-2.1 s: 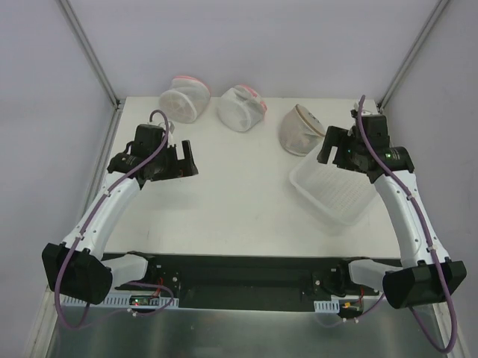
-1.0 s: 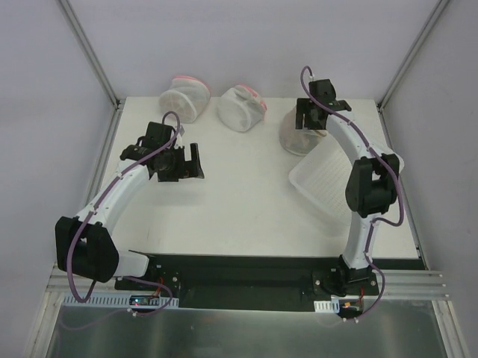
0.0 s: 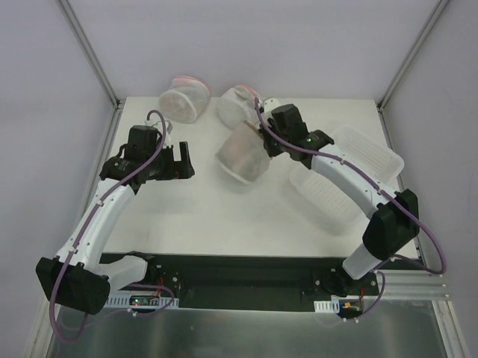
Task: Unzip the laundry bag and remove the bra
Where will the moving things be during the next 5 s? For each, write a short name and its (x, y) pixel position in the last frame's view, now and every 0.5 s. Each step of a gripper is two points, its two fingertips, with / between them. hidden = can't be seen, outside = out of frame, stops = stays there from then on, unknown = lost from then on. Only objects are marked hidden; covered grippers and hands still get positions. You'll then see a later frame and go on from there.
beige-trimmed mesh laundry bag: (243, 153) (235, 209) (238, 207) (243, 203) (245, 201) (244, 201) (244, 201) (244, 201) (240, 199) (233, 186) (245, 188)
robot's left gripper: (168, 172)/(194, 171) (171, 168)/(197, 167) (201, 193)/(227, 190) (228, 196)/(229, 196) (218, 170)/(241, 183) (251, 177)/(272, 201) (236, 189)/(256, 203) (218, 201)/(239, 198) (239, 201)/(240, 201) (228, 186)/(229, 185) (236, 183)/(237, 183)
robot's right gripper: (266, 145)/(266, 145) (249, 175)/(272, 167) (283, 191)/(308, 191) (305, 204)/(331, 208) (301, 205)/(327, 208) (311, 201)/(337, 206) (327, 205)/(353, 214) (321, 204)/(346, 212) (314, 207)/(339, 213) (282, 192)/(304, 193) (264, 183)/(280, 187)

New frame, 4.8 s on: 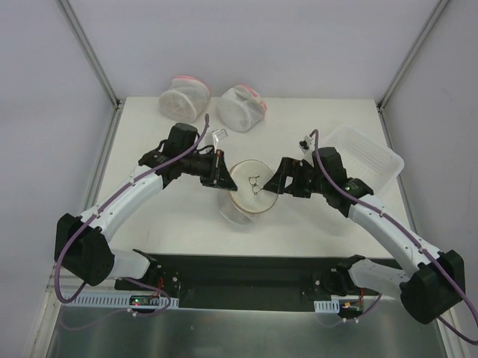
beige-trimmed mesh laundry bag: (247, 191) (242, 183) (244, 181) (245, 184) (246, 185) (249, 183) (251, 181) (247, 178) (245, 176) stops
robot's left gripper: (237, 186)/(238, 186) (235, 178)/(235, 178) (227, 176)/(236, 173) (210, 186)/(227, 178) (217, 208)/(226, 188) (235, 190)/(239, 177) (238, 181)/(238, 180) (231, 170)/(232, 170) (228, 171)/(229, 170) (215, 172)/(228, 163) (221, 172)/(239, 192)
robot's right gripper: (265, 187)/(284, 189) (264, 186)/(274, 191) (264, 186)/(264, 186) (257, 192)/(257, 193) (253, 191)/(253, 191) (258, 189)/(258, 189) (255, 183)/(265, 190) (274, 170)/(295, 174) (260, 174)/(275, 177) (261, 169)/(261, 169) (259, 169)/(259, 169)

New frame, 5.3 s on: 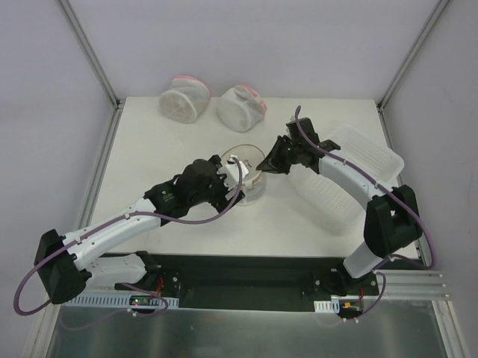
beige-trimmed mesh laundry bag: (243, 174) (243, 174) (245, 176) (250, 186) (255, 195) (255, 195) (255, 195) (256, 196) stops
robot's left gripper: (219, 174)/(235, 198) (228, 175)/(239, 193) (238, 182)/(238, 183) (238, 177)/(238, 178) (241, 185)/(242, 186) (242, 186)/(242, 187) (242, 187)/(243, 188) (243, 186)/(243, 187) (243, 183)/(244, 184) (240, 182)/(241, 183) (234, 167)/(250, 185)
robot's right gripper: (258, 168)/(258, 168) (258, 168)/(258, 168) (257, 168)/(258, 168) (270, 163)/(285, 167) (263, 184)/(273, 184) (252, 184)/(262, 184) (248, 179)/(255, 180) (252, 179)/(254, 179) (268, 174)/(270, 175) (283, 167)/(284, 167) (280, 170)/(280, 170)

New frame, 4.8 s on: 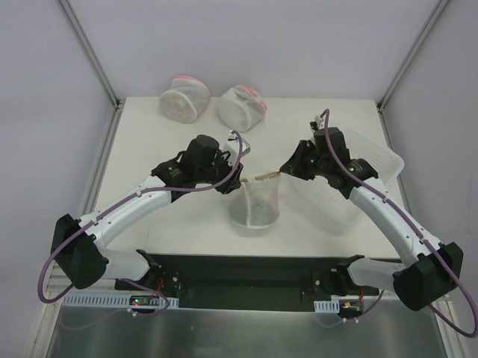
beige-trimmed mesh laundry bag: (254, 200) (258, 198) (257, 198) (258, 202) (253, 201) (264, 193) (260, 195) (259, 196) (255, 201) (250, 205) (256, 196)
pink and black bra: hidden hidden hidden hidden hidden (265, 192) hidden hidden hidden hidden (256, 198)
robot's left gripper: (236, 179)/(240, 184) (245, 161)/(260, 178) (264, 178)/(270, 183) (263, 183)/(263, 183) (244, 179)/(246, 182) (248, 166)/(261, 183) (258, 172)/(273, 189) (265, 177)/(266, 178) (254, 180)/(255, 181) (243, 182)/(244, 184) (237, 162)/(253, 184)
robot's right gripper: (282, 169)/(283, 169) (275, 174)/(276, 174) (275, 174)/(275, 175) (282, 170)/(282, 170) (275, 168)/(276, 168) (277, 168)/(277, 168) (275, 169)/(275, 170) (275, 169)/(275, 169) (277, 167)/(278, 167) (266, 170)/(266, 170) (272, 161)/(272, 161)

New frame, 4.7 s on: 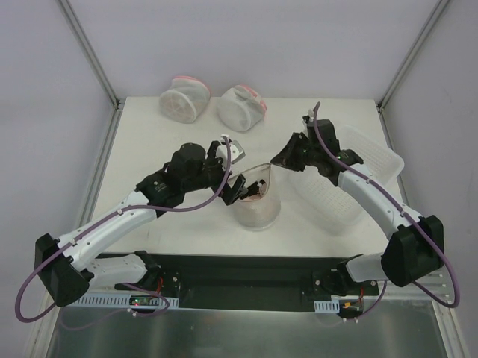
beige-trimmed mesh laundry bag: (255, 197) (257, 195) (259, 194) (259, 193) (259, 193) (260, 194) (259, 197) (257, 198) (253, 186) (266, 197) (269, 194)
pink and black bra: (255, 198) (257, 198) (258, 198) (258, 198) (258, 198) (258, 200) (256, 201) hidden hidden (263, 198) (271, 193)
robot's left gripper: (232, 166)/(248, 190) (244, 160)/(260, 181) (258, 159)/(277, 183) (260, 166)/(282, 185) (263, 172)/(281, 183) (269, 176)/(271, 177) (263, 178)/(264, 179) (256, 175)/(257, 176) (253, 162)/(254, 163) (264, 168)/(265, 169) (256, 159)/(278, 173)
robot's right gripper: (272, 161)/(273, 161) (271, 162)/(272, 162) (271, 163)/(271, 163) (271, 163)/(271, 163) (271, 163)/(271, 163) (271, 163)/(271, 164) (273, 164)/(274, 164) (267, 168)/(267, 169) (266, 157)/(281, 164) (304, 163)/(324, 172) (313, 172)/(334, 182)

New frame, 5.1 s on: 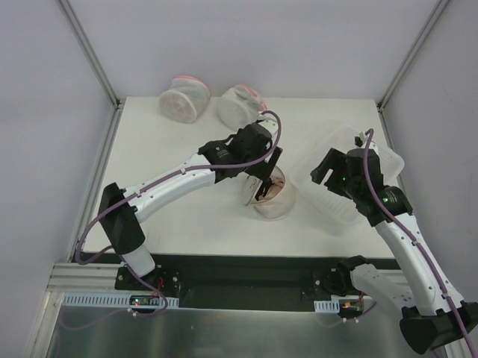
beige-trimmed mesh laundry bag: (270, 193) (266, 189) (262, 186) (259, 187) (260, 190) stops
robot's left gripper: (247, 158)/(269, 171) (254, 173)/(256, 174) (231, 159)/(232, 159) (232, 169)/(233, 169) (233, 173)/(234, 173) (233, 175)/(234, 175) (233, 172)/(234, 173) stops
robot's right gripper: (313, 173)/(334, 182) (312, 174)/(333, 183) (279, 169)/(296, 171) (255, 179)/(272, 179) (258, 191)/(278, 190) (266, 191)/(267, 191) (269, 175)/(271, 175) (266, 194)/(268, 194) (256, 181)/(269, 180) (263, 196)/(271, 194) (271, 194)/(271, 194)

